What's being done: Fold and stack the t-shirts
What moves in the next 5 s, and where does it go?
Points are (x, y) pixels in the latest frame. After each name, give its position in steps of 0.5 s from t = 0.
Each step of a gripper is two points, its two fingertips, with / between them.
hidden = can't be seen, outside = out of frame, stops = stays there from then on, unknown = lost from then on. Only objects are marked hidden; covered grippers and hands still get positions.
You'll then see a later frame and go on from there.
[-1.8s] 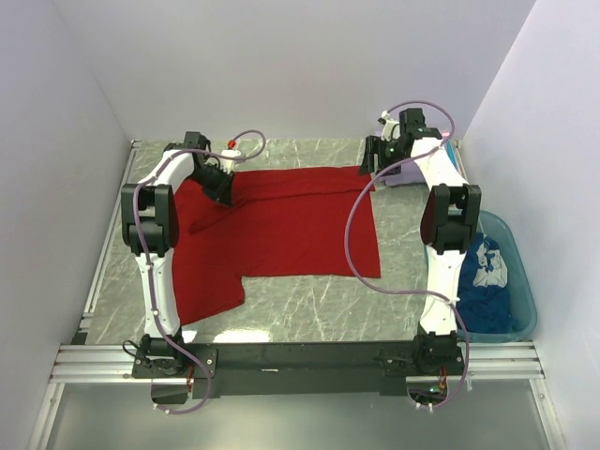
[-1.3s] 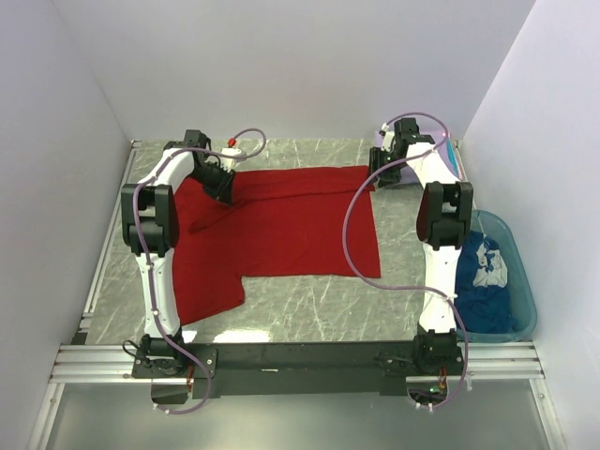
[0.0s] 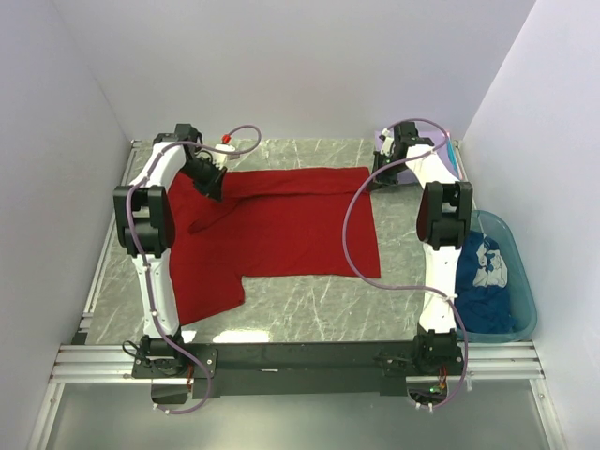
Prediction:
robot's left gripper: (222, 200)/(222, 200) (218, 207)/(218, 207) (194, 206)/(201, 211) (185, 223)/(194, 227) (190, 230)/(190, 230) (178, 231)/(180, 233) (170, 228)/(177, 233) (178, 229)/(184, 230) (171, 228)/(183, 237) (176, 251)/(186, 261) (178, 253)/(188, 262)
robot's right gripper: (368, 190)/(368, 190) (369, 193)/(369, 193) (357, 199)/(374, 201) (332, 200)/(348, 198) (334, 205)/(349, 202) (339, 209)/(355, 205) (349, 225)/(358, 220) (355, 217)/(361, 213) (364, 232)/(375, 220) (370, 267)/(376, 255) (372, 270)/(376, 261)

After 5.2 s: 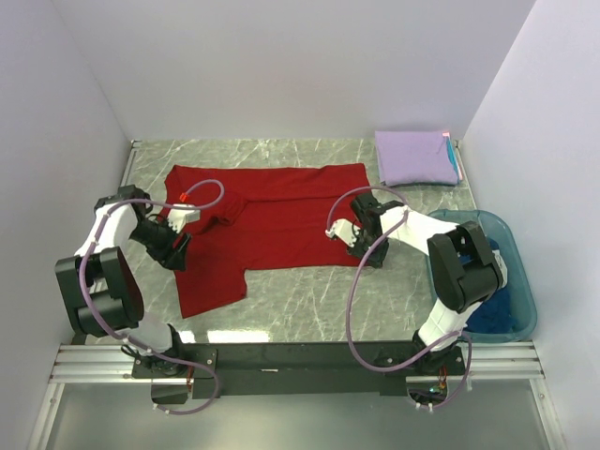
red t-shirt: (263, 231) (263, 231) (263, 231) (262, 232) (263, 225) (266, 211) stops
robot's left gripper: (175, 258)/(185, 269) (173, 264)/(179, 274) (178, 270)/(184, 282) (178, 281)/(178, 281) (169, 264)/(169, 264) (168, 219)/(168, 219) (173, 214)/(173, 214) (175, 213)/(175, 213) (176, 214)/(176, 214) (180, 214)/(180, 214) (163, 217)/(171, 222)
robot's right gripper: (375, 267)/(376, 262) (376, 262)/(376, 262) (374, 260)/(374, 260) (378, 262)/(378, 262) (388, 251)/(388, 251) (382, 226)/(382, 226) (379, 216)/(379, 216) (377, 210)/(377, 210) (375, 207)/(375, 207) (375, 209)/(375, 209) (376, 223)/(386, 209)

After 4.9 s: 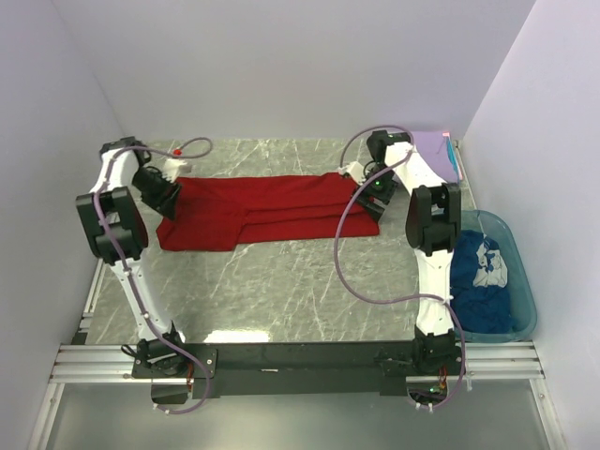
robot's left gripper: (167, 214)/(174, 219) (163, 242)/(172, 244) (170, 251)/(170, 251) (163, 249)/(170, 251) (174, 259)/(183, 259) (179, 260)/(185, 259) (181, 246)/(181, 246) (196, 207)/(196, 207) (203, 191)/(204, 191) (204, 214)/(213, 212) (223, 229)/(232, 231)
robot's right gripper: (376, 222)/(385, 206) (371, 229)/(381, 225) (380, 237)/(380, 237) (377, 227)/(386, 224) (292, 240)/(301, 234) (264, 250)/(274, 246) (268, 249)/(278, 244) (298, 234)/(308, 231) (315, 232)/(326, 229) (335, 231)/(346, 227) (365, 229)/(376, 227)

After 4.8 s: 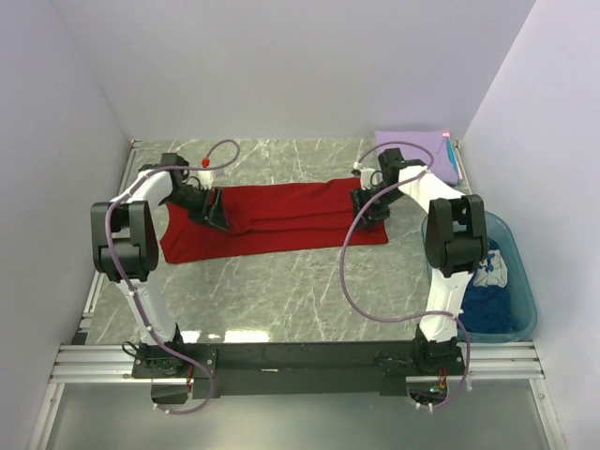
robot's left gripper: (219, 227)/(229, 228) (229, 226)/(229, 226) (231, 197)/(231, 197) (226, 191)/(232, 192) (246, 196)/(255, 200) (287, 228)/(293, 232) (293, 227)/(299, 230) (279, 214)/(287, 214) (266, 205)/(273, 207) (268, 235)/(275, 238) (266, 239)/(273, 242)
robot's right gripper: (354, 230)/(365, 227) (373, 229)/(384, 227) (373, 229)/(384, 227) (376, 226)/(381, 224) (371, 229)/(375, 227) (373, 235)/(375, 233) (379, 241)/(379, 241) (381, 241)/(381, 241) (376, 232)/(377, 231) (375, 227)/(382, 224) (378, 233)/(383, 231)

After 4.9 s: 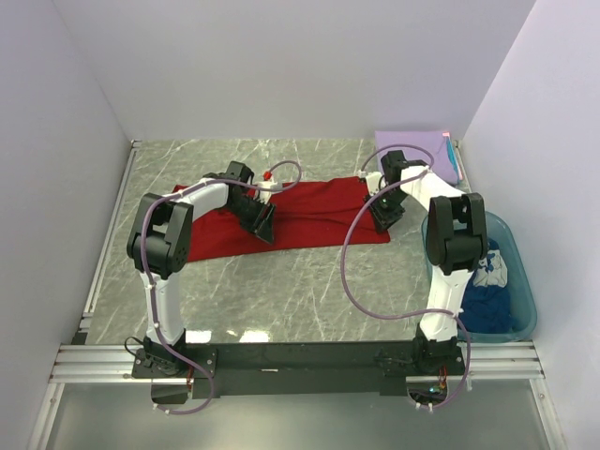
red t-shirt: (273, 217) (273, 217) (273, 217) (274, 217) (274, 217) (276, 216) (276, 217) (277, 218) (279, 219) (281, 220) (279, 228)
robot's left gripper: (266, 239)/(273, 242) (266, 239)/(273, 243) (266, 239)/(273, 243) (265, 239)/(272, 243) (222, 222)/(231, 223) (196, 243)/(205, 242) (191, 183)/(201, 182) (240, 177)/(250, 179) (258, 193)/(266, 195) (245, 169)/(254, 171) (228, 202)/(238, 202)
robot's right gripper: (378, 233)/(383, 230) (377, 230)/(382, 229) (379, 227)/(383, 226) (374, 207)/(381, 207) (367, 203)/(374, 200) (353, 221)/(357, 216) (341, 262)/(343, 258) (351, 226)/(353, 224) (351, 225)/(354, 223) (351, 223)/(353, 222) (345, 244)/(347, 243)

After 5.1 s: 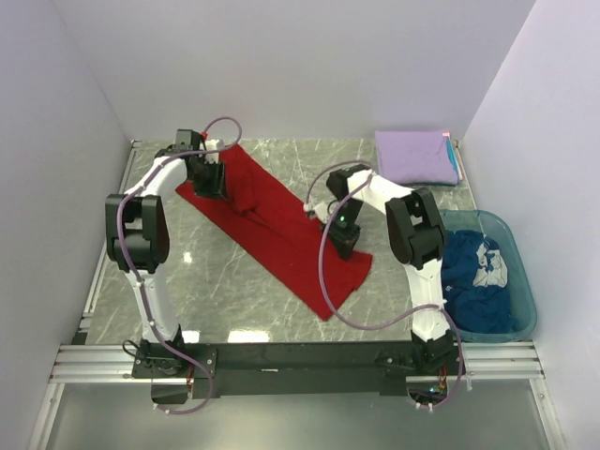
red t-shirt: (278, 232) (279, 232) (278, 228) (277, 230) (275, 244) (274, 235) (272, 222) stops
robot's left gripper: (218, 199)/(229, 199) (249, 174)/(259, 176) (241, 146)/(257, 150) (221, 196)/(233, 198) (249, 195)/(259, 197) (265, 177)/(275, 177) (256, 159)/(277, 160) (203, 120)/(228, 147) (220, 280)/(222, 303) (229, 294)/(225, 312) (227, 298)/(223, 312)
robot's right gripper: (343, 261)/(344, 260) (336, 245)/(340, 241) (328, 257)/(330, 254) (312, 291)/(314, 288) (304, 289)/(307, 284) (326, 218)/(331, 216) (341, 205)/(350, 202) (329, 163)/(346, 138) (303, 316)/(303, 293) (297, 308)/(296, 291) (302, 315)/(300, 300)

